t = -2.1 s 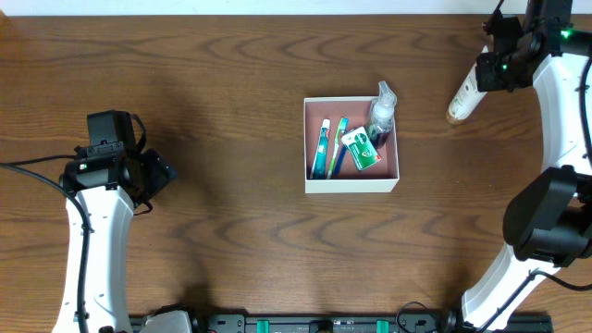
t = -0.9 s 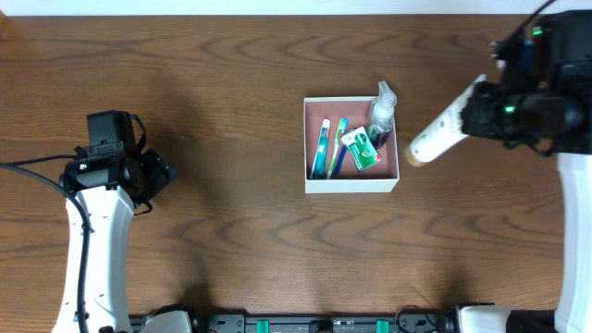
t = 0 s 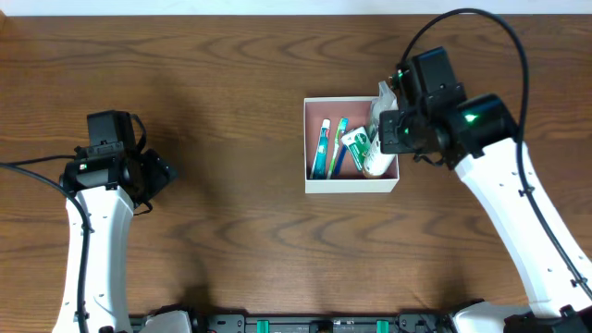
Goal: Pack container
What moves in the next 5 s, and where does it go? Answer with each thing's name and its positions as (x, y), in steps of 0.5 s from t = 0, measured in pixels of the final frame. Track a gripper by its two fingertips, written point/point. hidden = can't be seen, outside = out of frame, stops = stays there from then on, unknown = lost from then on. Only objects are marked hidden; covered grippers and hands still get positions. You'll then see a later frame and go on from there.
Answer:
robot's right gripper: (392, 134)/(392, 134) (391, 141)/(391, 141) (390, 142)/(391, 142) (383, 143)/(399, 143) (392, 108)/(444, 107) (513, 121)/(583, 143) (495, 171)/(548, 201) (454, 207)/(499, 235) (458, 189)/(510, 203) (427, 189)/(476, 183) (418, 198)/(467, 186)

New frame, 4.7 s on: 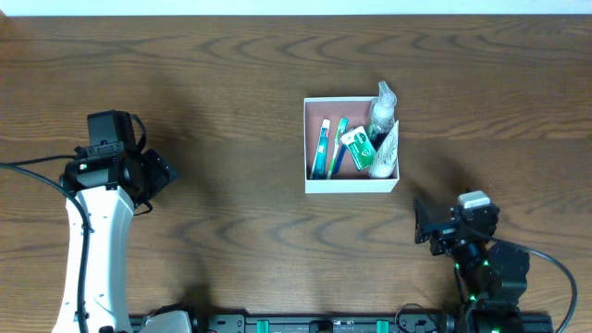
robot's left gripper: (118, 202)/(158, 171) (118, 202)/(158, 171) (118, 202)/(158, 171) (118, 202)/(158, 171) (118, 202)/(158, 171) (118, 202)/(158, 171) (118, 202)/(158, 171) (118, 189)/(160, 158) (142, 183)/(189, 172) (156, 185)/(203, 183) (158, 187)/(207, 188)
robot's right gripper: (417, 201)/(464, 191) (424, 190)/(476, 178) (427, 185)/(481, 173) (429, 186)/(481, 178) (434, 187)/(486, 184) stops

